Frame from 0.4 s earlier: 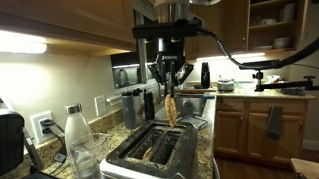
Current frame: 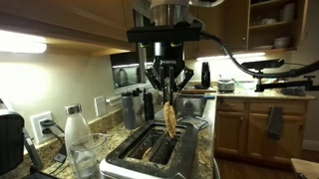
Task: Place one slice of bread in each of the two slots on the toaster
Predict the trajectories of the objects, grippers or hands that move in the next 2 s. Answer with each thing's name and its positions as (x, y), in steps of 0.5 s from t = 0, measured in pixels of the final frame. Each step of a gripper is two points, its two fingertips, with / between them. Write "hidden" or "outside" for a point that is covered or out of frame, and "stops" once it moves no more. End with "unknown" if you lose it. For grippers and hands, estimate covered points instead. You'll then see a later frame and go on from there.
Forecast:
slice of bread: (169, 119) (167, 129) (165, 145) (166, 152) (166, 159)
gripper: (171, 104)/(166, 103) (168, 111)/(163, 111) (166, 115)/(158, 113) (174, 114)/(151, 110) (178, 113)/(148, 107)

